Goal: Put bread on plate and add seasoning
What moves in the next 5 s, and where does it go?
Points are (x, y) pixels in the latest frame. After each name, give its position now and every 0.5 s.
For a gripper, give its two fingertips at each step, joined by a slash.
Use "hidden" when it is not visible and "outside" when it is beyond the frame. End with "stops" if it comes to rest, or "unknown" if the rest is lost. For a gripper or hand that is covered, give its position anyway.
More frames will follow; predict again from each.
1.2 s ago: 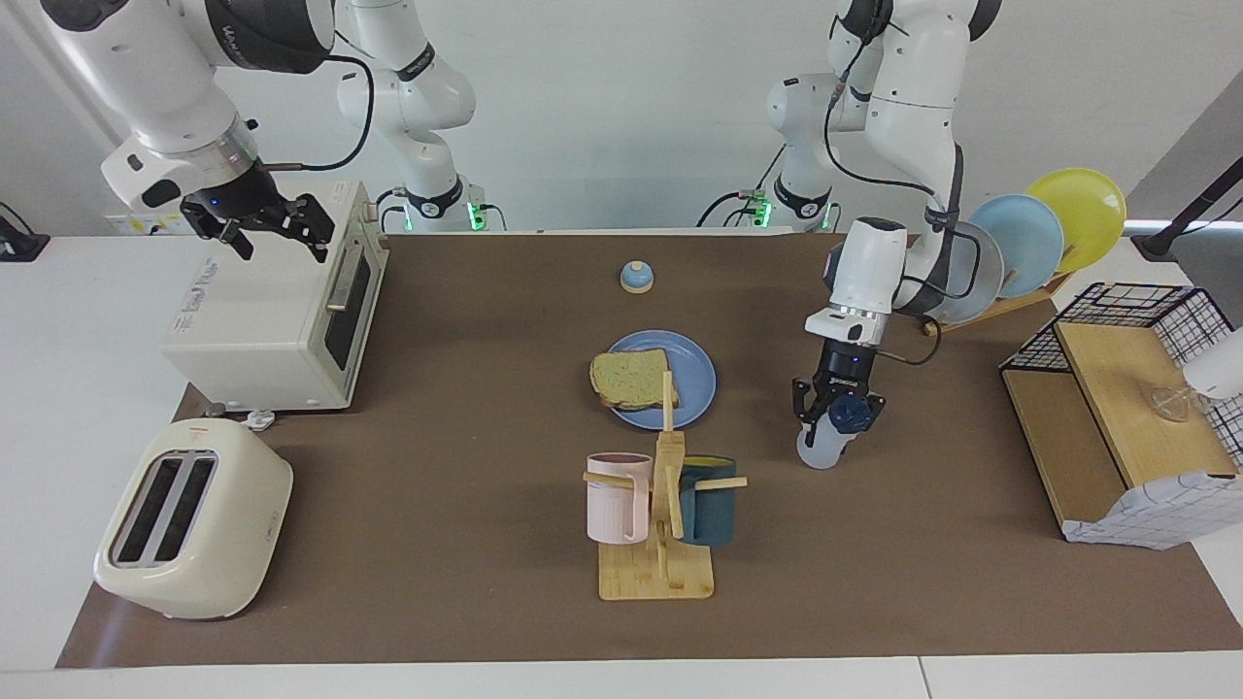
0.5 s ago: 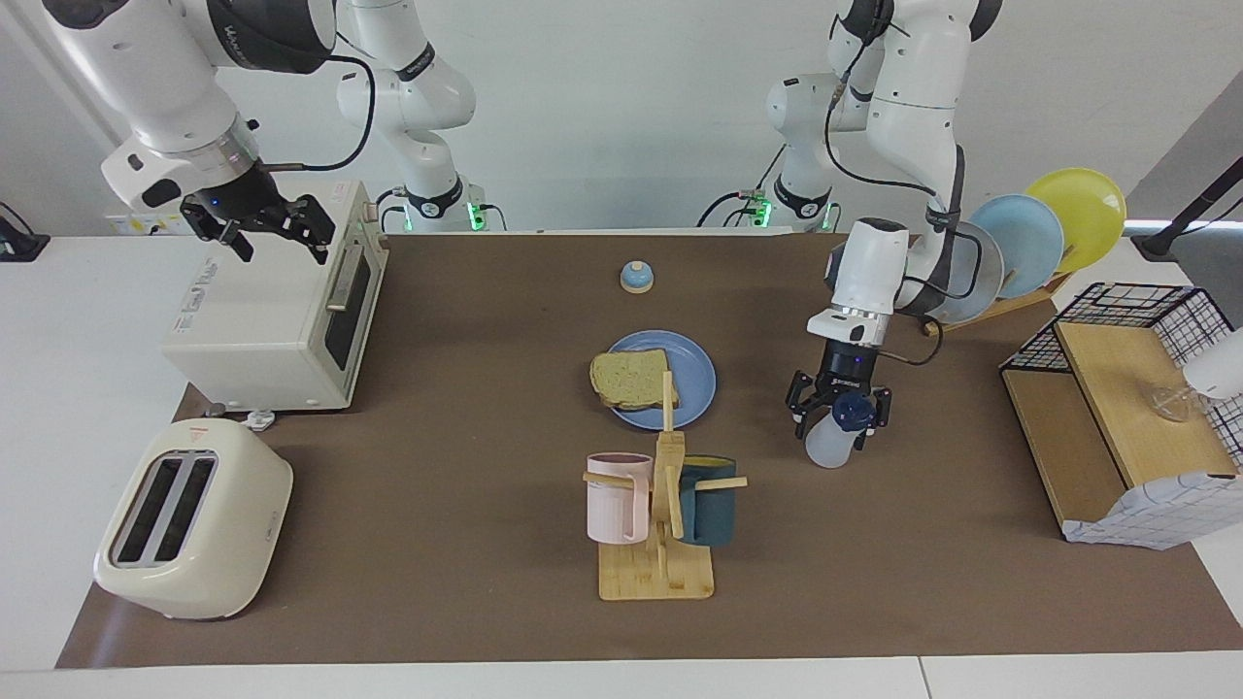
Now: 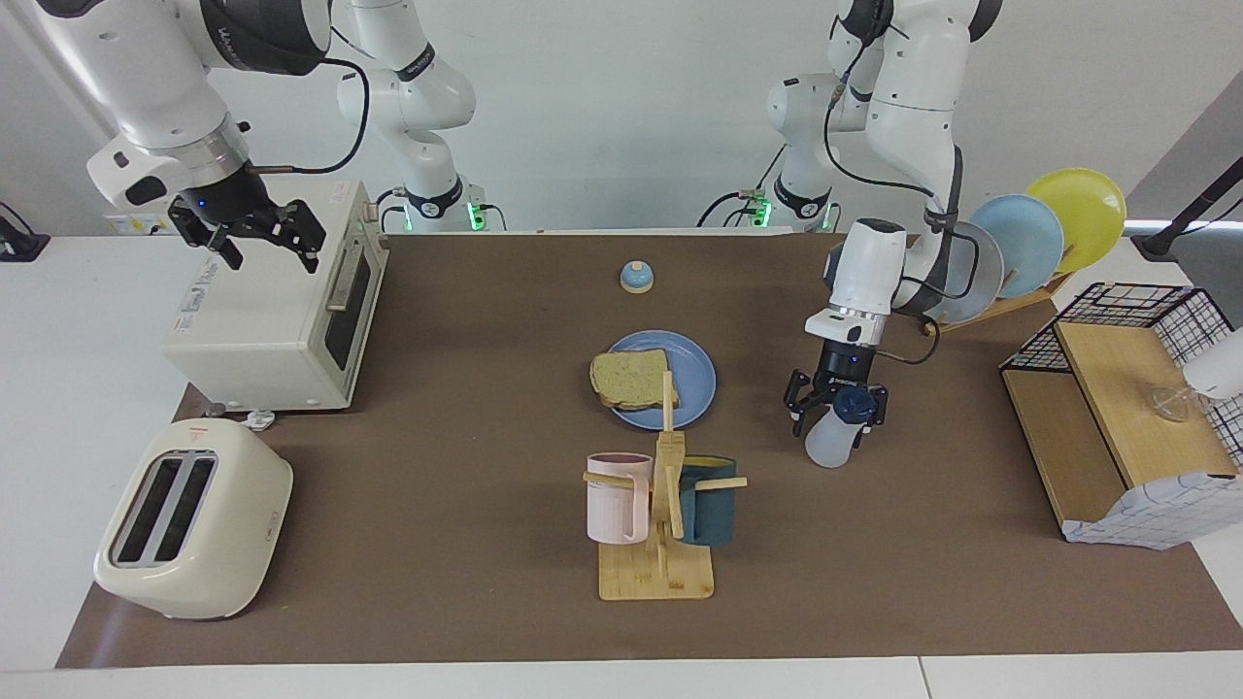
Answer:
robot's left gripper: (801, 437)/(855, 447) (799, 426)/(852, 436) (800, 396)/(854, 405) (748, 368)/(799, 381) (718, 364)/(769, 377) (727, 363)/(784, 370) (759, 348)/(820, 346) (809, 336)/(873, 332) (894, 314)/(960, 312) (937, 295)/(1004, 290) (934, 295)/(999, 291)

